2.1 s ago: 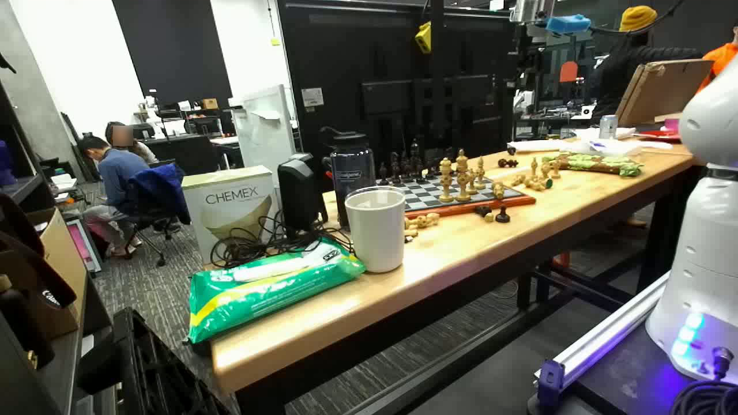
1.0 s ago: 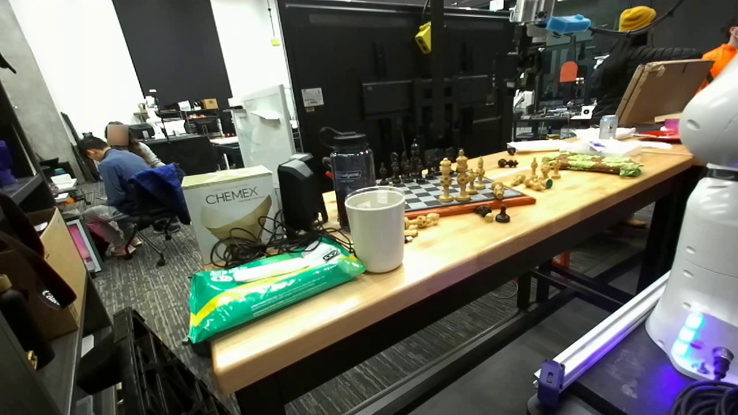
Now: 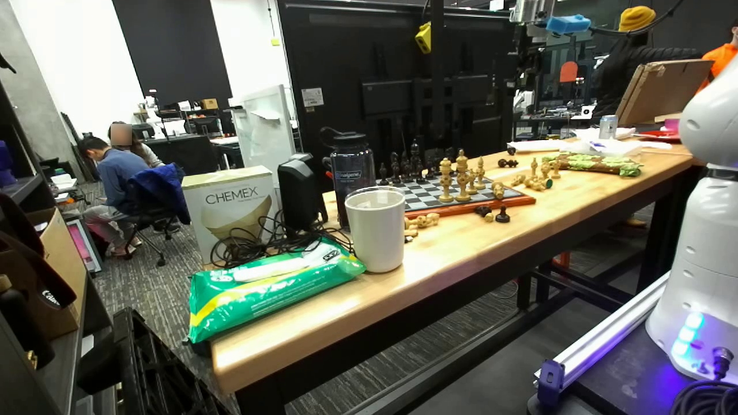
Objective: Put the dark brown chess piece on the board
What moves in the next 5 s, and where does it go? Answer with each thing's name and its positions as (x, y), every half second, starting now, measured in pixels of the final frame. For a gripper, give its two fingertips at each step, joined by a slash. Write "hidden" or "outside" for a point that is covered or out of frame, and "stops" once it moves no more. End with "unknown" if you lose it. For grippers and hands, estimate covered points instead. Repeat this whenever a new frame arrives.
gripper: (527, 93)/(511, 99) (527, 93)/(511, 99) (519, 97)/(504, 104) (495, 102)/(482, 109) (495, 104)/(482, 111) (482, 109)/(470, 116) (463, 116)/(453, 123) (453, 119)/(443, 124) (451, 121)/(441, 126) (448, 130)/(439, 135) (447, 137)/(437, 141)

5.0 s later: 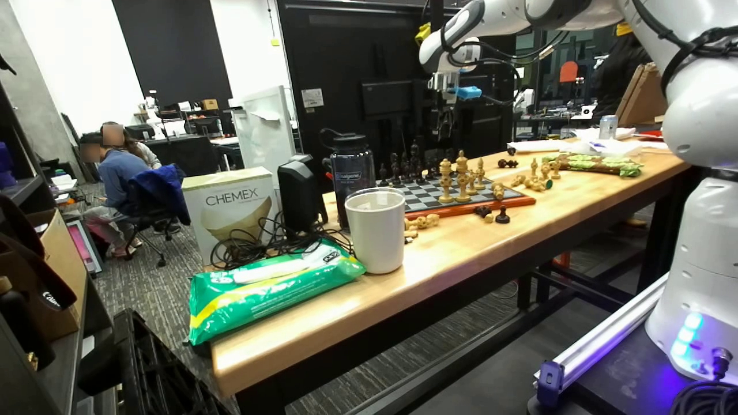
gripper: (447, 137)/(437, 141) (447, 143)/(438, 147) (446, 148)/(437, 151) (446, 155)/(437, 158) (445, 158)/(436, 161) (445, 161)/(436, 164) (442, 164)/(439, 165) (441, 164)/(439, 165) (440, 159)/(438, 160) stops

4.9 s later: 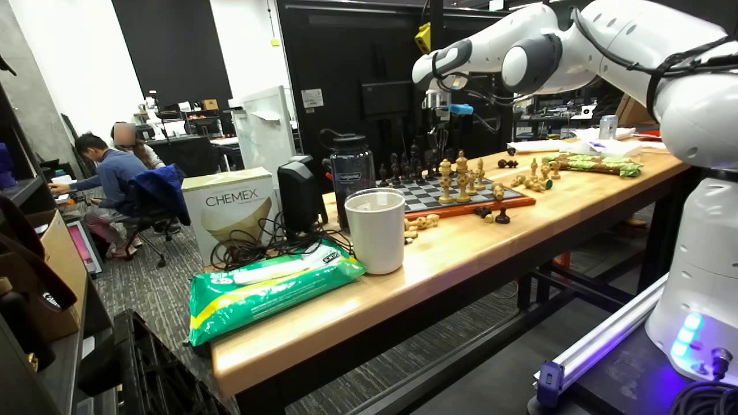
dark brown chess piece: (438, 159) (437, 157) (437, 152) (437, 148) (437, 139) (441, 128) (448, 122) (460, 134) (472, 154) (477, 164) (473, 160)
gripper: (440, 158)/(437, 158) (438, 153)/(436, 154) (437, 149)/(435, 150) (436, 146)/(434, 147) (437, 137)/(434, 138) (439, 127)/(436, 128) (451, 122)/(447, 122) (462, 132)/(458, 133) (476, 153)/(471, 154) (476, 161)/(471, 162) (472, 154)/(467, 155)

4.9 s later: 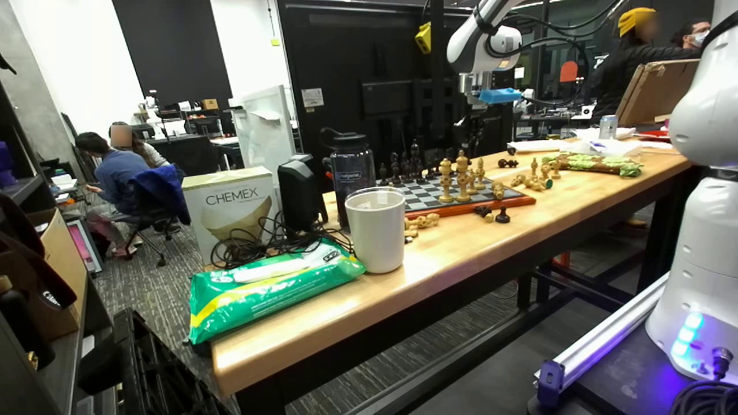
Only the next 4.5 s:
gripper: (472, 155)/(467, 156) (474, 154)/(469, 155) (472, 158)/(468, 159) (472, 161)/(468, 162) (470, 163)/(466, 165) (470, 164)/(466, 165) (469, 164)/(465, 165) (471, 163)/(461, 166) (473, 154)/(458, 158) (472, 139)/(456, 142)

